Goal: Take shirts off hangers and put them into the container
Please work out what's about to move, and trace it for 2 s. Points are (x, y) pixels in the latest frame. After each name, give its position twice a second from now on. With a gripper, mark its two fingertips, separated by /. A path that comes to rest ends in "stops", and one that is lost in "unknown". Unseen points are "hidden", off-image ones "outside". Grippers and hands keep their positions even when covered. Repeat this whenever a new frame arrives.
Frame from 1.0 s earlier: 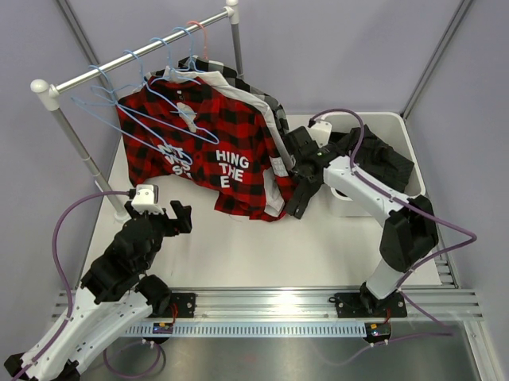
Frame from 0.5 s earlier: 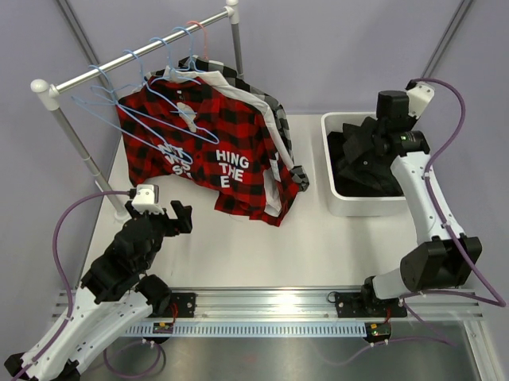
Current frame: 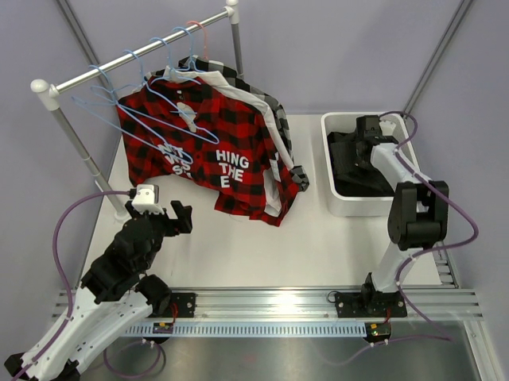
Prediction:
robot's left gripper: (161, 206)/(190, 206) (161, 207)/(190, 206) (161, 206)/(190, 206) (143, 191)/(175, 192) (102, 203)/(137, 203)
robot's right gripper: (370, 168)/(370, 168) (362, 167)/(369, 169) (372, 132)/(401, 146) (404, 141)/(437, 155) (427, 184)/(465, 193)

